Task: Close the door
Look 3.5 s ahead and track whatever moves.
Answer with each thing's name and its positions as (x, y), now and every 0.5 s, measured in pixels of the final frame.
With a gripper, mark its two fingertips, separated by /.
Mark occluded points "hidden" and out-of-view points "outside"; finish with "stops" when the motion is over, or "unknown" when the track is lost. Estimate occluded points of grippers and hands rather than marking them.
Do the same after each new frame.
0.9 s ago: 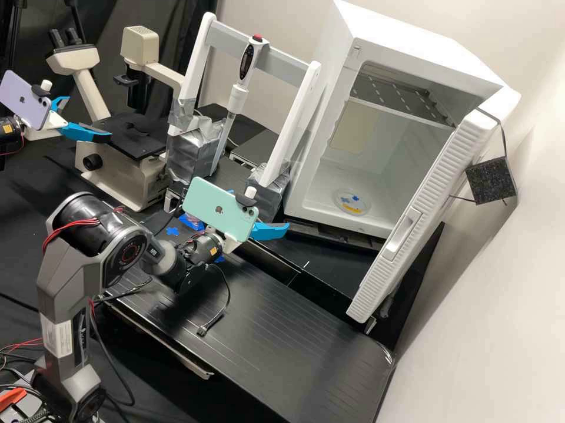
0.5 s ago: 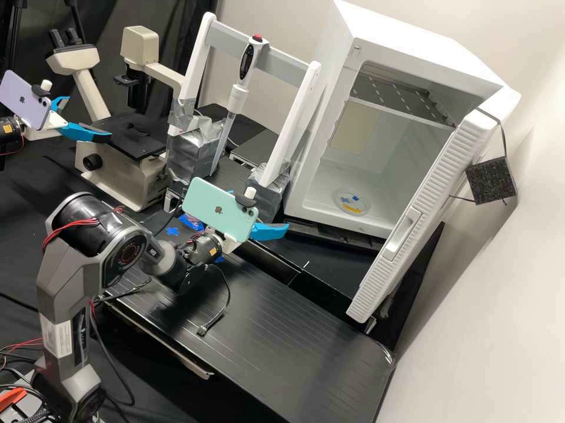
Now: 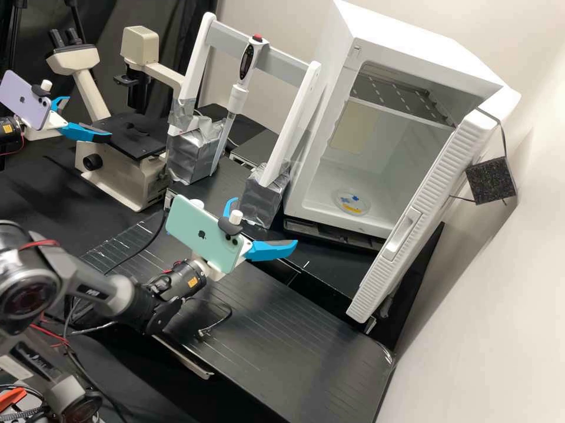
white incubator door: (430, 204) (430, 204) (430, 204) (429, 204) (425, 199) (417, 182) (402, 162) (393, 150)
robot's right gripper: (297, 247)/(230, 199) (340, 286)/(278, 210) (390, 305)/(336, 223) (395, 302)/(342, 227) (379, 289)/(325, 213) (351, 263)/(297, 192) (314, 203)/(240, 155) (317, 217)/(247, 159)

